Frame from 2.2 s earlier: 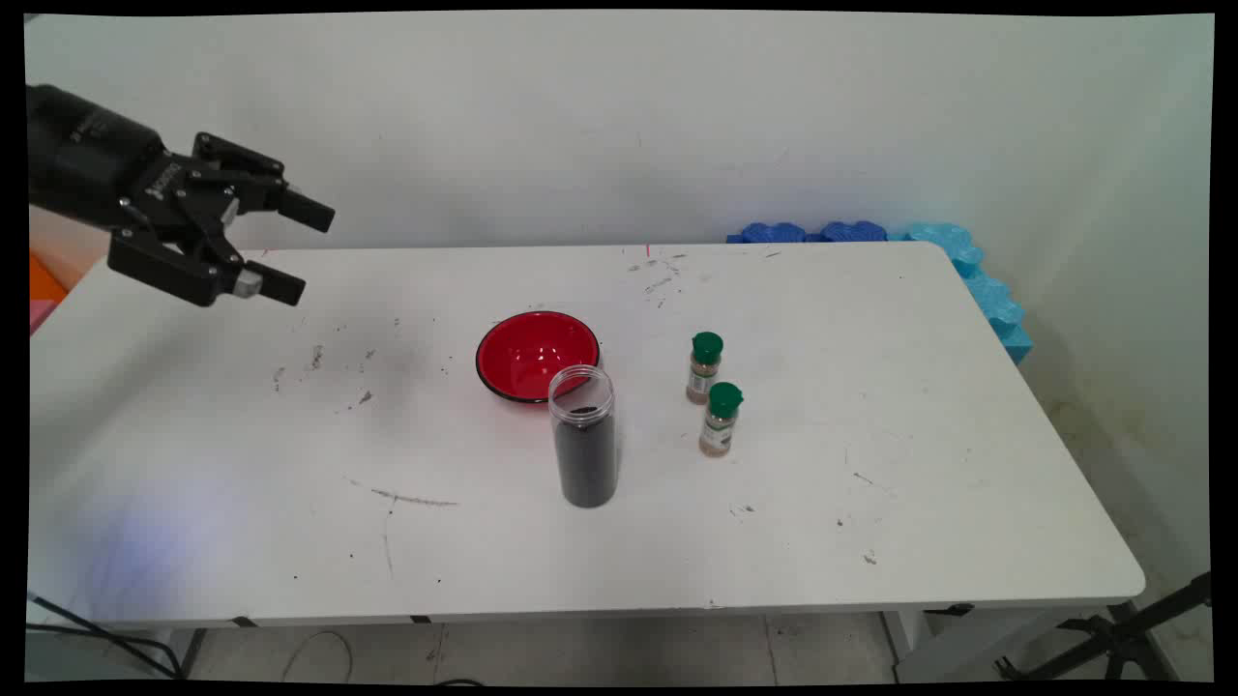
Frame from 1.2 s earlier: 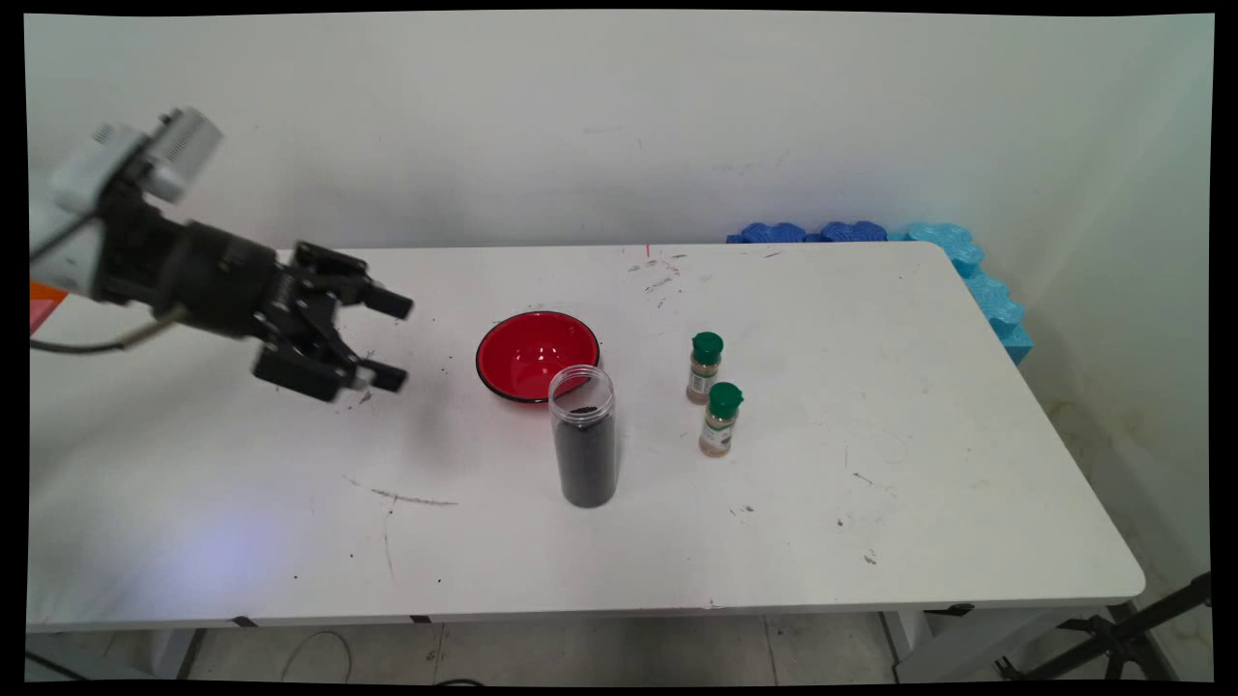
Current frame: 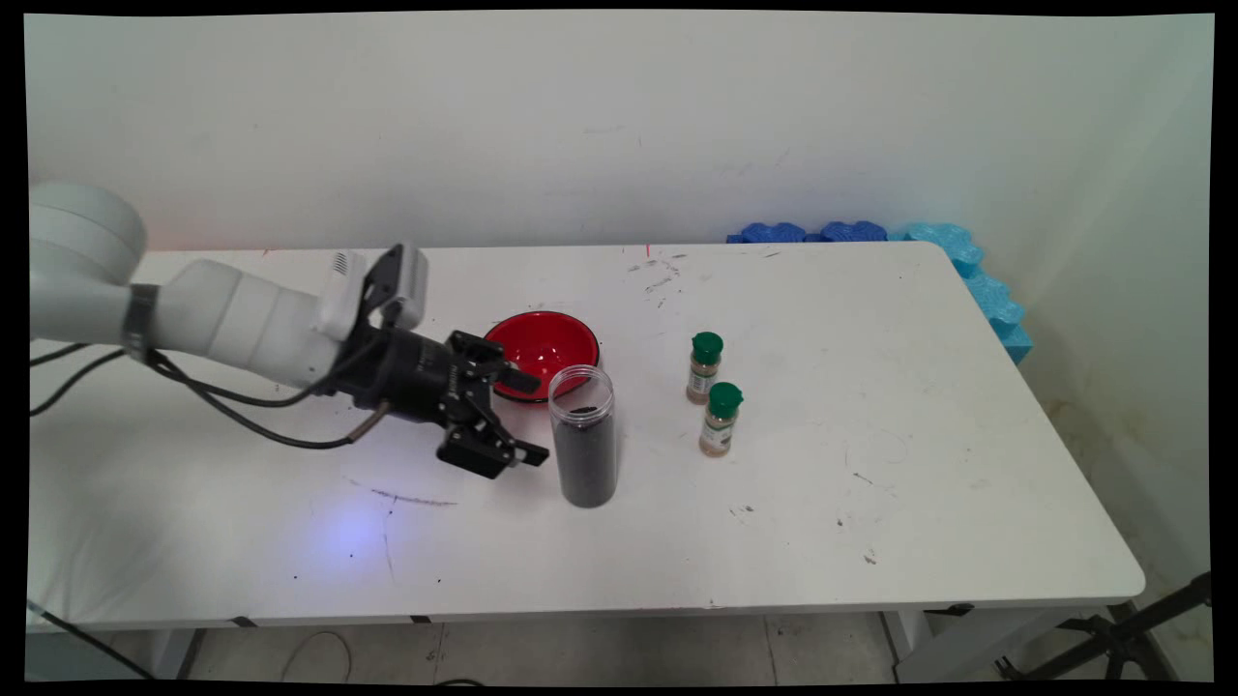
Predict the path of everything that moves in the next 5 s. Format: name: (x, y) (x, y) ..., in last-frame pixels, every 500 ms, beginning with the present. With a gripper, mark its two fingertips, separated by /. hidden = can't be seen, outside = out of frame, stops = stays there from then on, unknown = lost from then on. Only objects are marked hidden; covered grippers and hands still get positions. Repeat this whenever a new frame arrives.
clear jar of black grains: (584, 437) (584, 437) (584, 437) (586, 434) (578, 430) (553, 392) (527, 348) (507, 314) (505, 293) (511, 281) (518, 282)
black two-finger gripper: (545, 456)/(538, 387) (566, 459)/(558, 391) (586, 462)/(578, 394) (597, 452)/(591, 402) (589, 447)/(583, 397) (564, 407)/(559, 361) (537, 361)/(533, 320) (517, 324)/(515, 289) (516, 297)/(514, 270) (523, 277)/(519, 259) (531, 268)/(524, 267)

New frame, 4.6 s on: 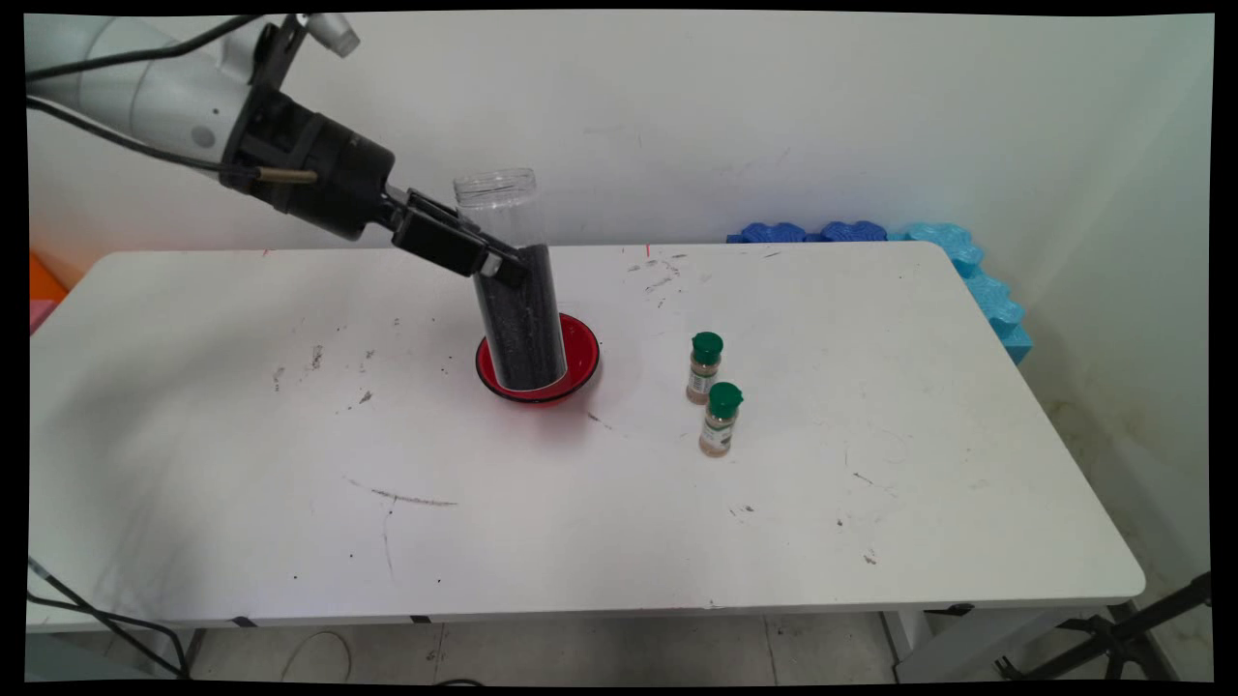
clear jar of black grains: (513, 280) (519, 284) (521, 306) (526, 324) (534, 344) (548, 353) (564, 352) (576, 346) (583, 333) (589, 322) (591, 313)
black two-finger gripper: (524, 275)/(520, 259) (532, 268)/(524, 271) (536, 284)/(520, 298) (539, 296)/(520, 322) (548, 311)/(524, 347) (561, 314)/(533, 358) (574, 308)/(544, 358) (582, 300)/(552, 353) (586, 290)/(559, 344) (588, 279)/(565, 337) (587, 272)/(568, 333)

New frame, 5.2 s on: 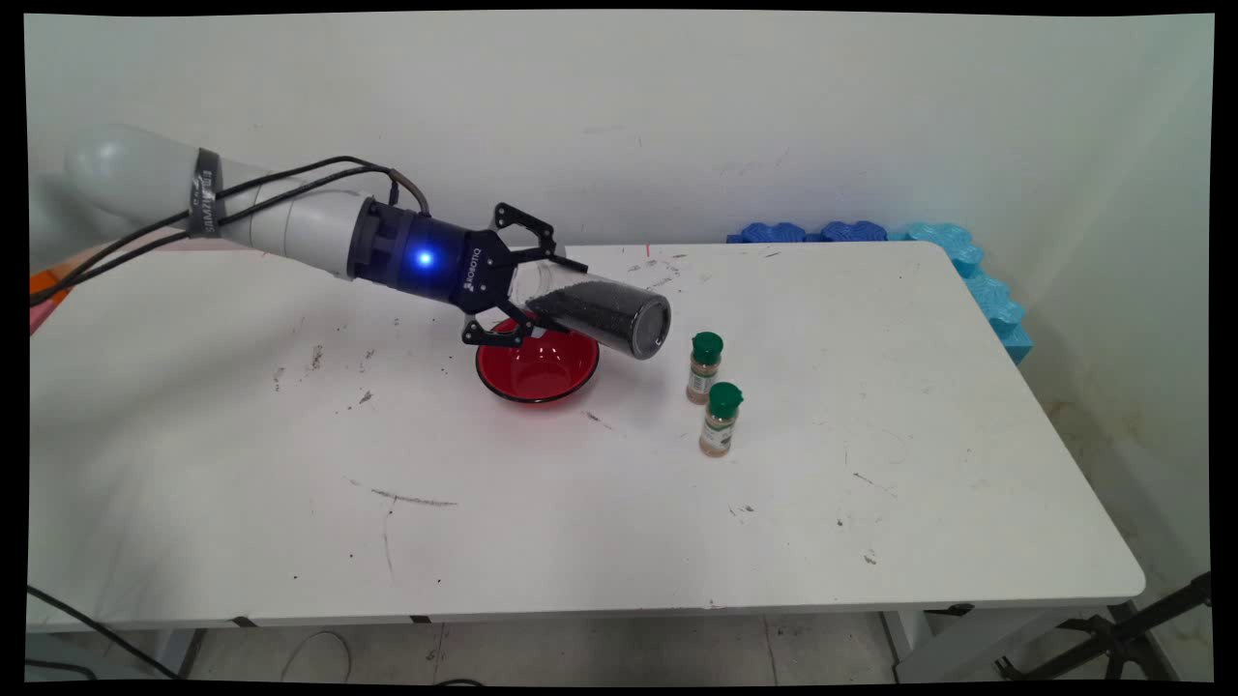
clear jar of black grains: (592, 309) (592, 301) (594, 296) (595, 292) (596, 289) (598, 286) (601, 280) (604, 276) (605, 277) (603, 281) (600, 291)
black two-finger gripper: (586, 269)/(569, 331) (584, 263)/(571, 325) (586, 259)/(573, 323) (587, 256)/(574, 320) (588, 254)/(576, 317) (589, 251)/(579, 315) (592, 245)/(585, 311) (595, 242)/(589, 307) (596, 242)/(589, 307) (595, 243)/(586, 309) (593, 249)/(580, 313)

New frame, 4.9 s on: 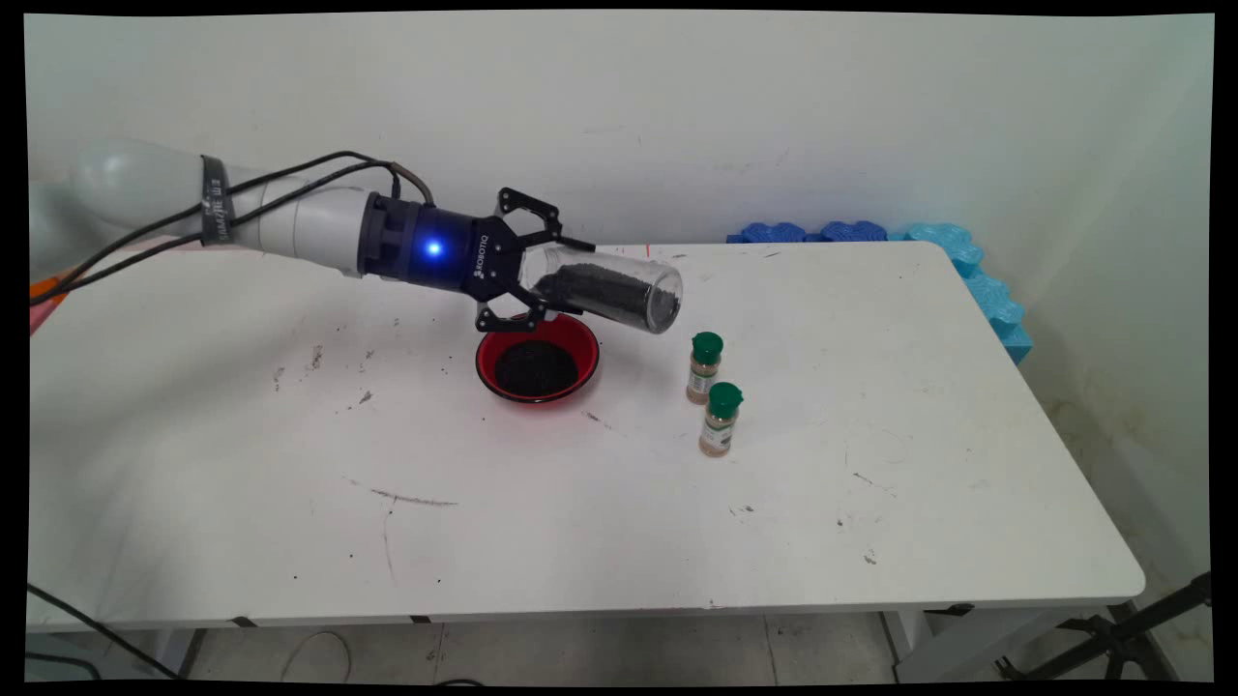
clear jar of black grains: (602, 288) (595, 297) (589, 307) (579, 313) (573, 305) (567, 304) (563, 311) (559, 342) (567, 382) (575, 408) (581, 425)
black two-finger gripper: (594, 247)/(582, 313) (590, 255)/(574, 314) (587, 262)/(565, 315) (583, 270)/(557, 314) (578, 280)/(561, 304) (578, 295)/(570, 296) (573, 319)/(567, 288) (567, 361)/(565, 319) (574, 405)/(570, 356) (580, 433)/(576, 380) (587, 448)/(582, 394)

